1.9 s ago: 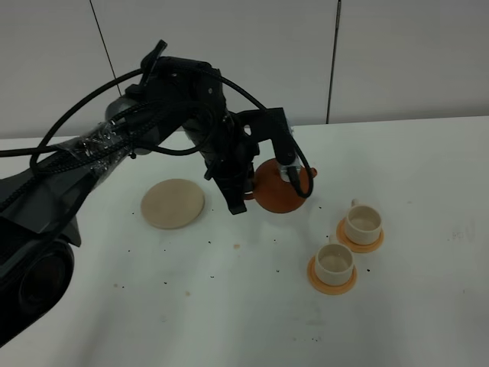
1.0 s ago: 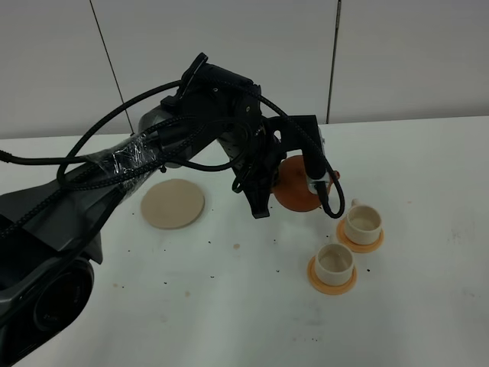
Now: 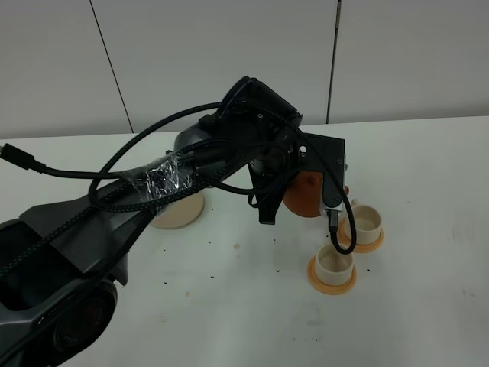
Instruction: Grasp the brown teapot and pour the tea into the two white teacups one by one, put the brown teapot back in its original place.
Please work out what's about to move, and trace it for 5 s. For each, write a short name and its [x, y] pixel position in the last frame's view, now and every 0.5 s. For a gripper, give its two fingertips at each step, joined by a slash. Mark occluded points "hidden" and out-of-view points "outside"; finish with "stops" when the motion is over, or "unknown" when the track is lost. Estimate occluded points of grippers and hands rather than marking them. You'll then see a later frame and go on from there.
brown teapot: [309, 190] [314, 186] [321, 190] [322, 190] [324, 194] stops
black robot gripper: [280, 188]/[282, 180] [286, 182]/[289, 175] [294, 183]/[297, 176] [295, 183]/[299, 175] [298, 185]/[301, 177] [298, 182]/[301, 175] stops

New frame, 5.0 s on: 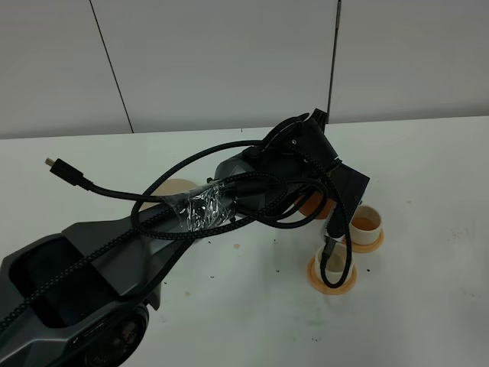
brown teapot: [321, 194] [322, 193] [323, 190] [324, 188] [330, 187] stops
black robot gripper: [299, 179]/[303, 172] [300, 177]/[304, 170] [302, 174]/[306, 167] [303, 171]/[307, 165] [309, 169]/[314, 162] stops

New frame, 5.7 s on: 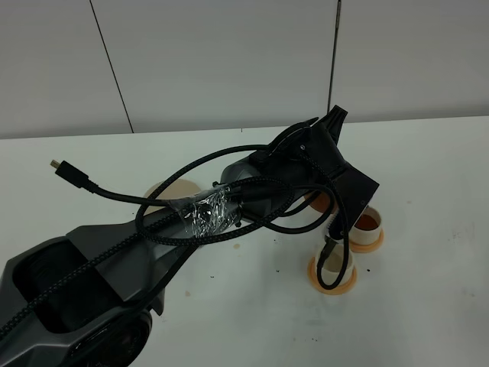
brown teapot: [329, 189] [328, 188] [328, 187] [328, 187] [328, 187] [328, 187] [328, 187] [330, 186] [331, 185] [332, 185] [336, 181]

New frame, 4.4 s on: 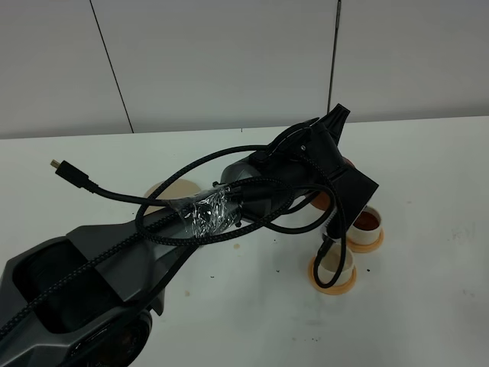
brown teapot: [332, 185] [335, 182] [331, 180] [311, 187] [290, 198] [288, 205] [291, 213] [294, 220] [280, 231] [263, 262] [251, 251]
black robot gripper: [314, 165]/[319, 158] [312, 167]/[316, 160] [304, 172]/[307, 165] [283, 185]/[284, 177] [262, 200]/[263, 192] [258, 207]/[259, 200] [259, 215]/[261, 207] [261, 221]/[263, 214] [247, 233]/[248, 226] [229, 266]/[231, 258] [222, 256]/[222, 248]

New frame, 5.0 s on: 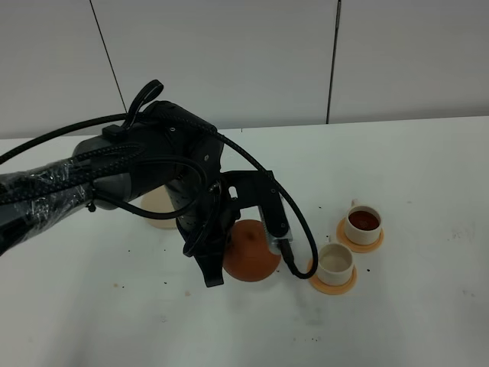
brown teapot: [251, 251] [270, 236] [281, 230] [286, 224] [290, 222] [294, 219] [300, 220] [306, 221] stops
black robot gripper: [222, 256]/[222, 248] [240, 237]/[242, 228] [253, 224]/[255, 215] [259, 214]/[263, 205] [266, 208]/[270, 200] [272, 202]/[277, 194] [278, 201]/[283, 194] [284, 202]/[289, 194] [285, 200]/[290, 192] [285, 198]/[290, 191] [287, 196]/[293, 189]

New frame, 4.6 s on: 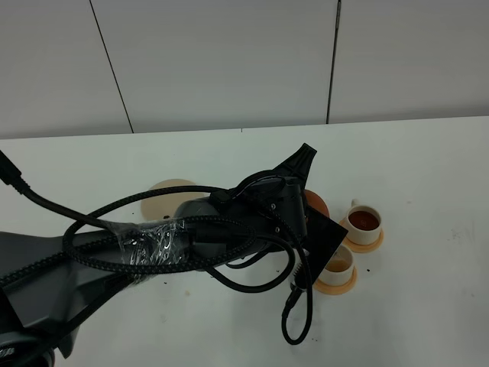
black robot gripper: [285, 197]/[290, 190] [287, 196]/[293, 189] [289, 194]/[295, 188] [291, 193]/[297, 187] [292, 191]/[298, 185] stops

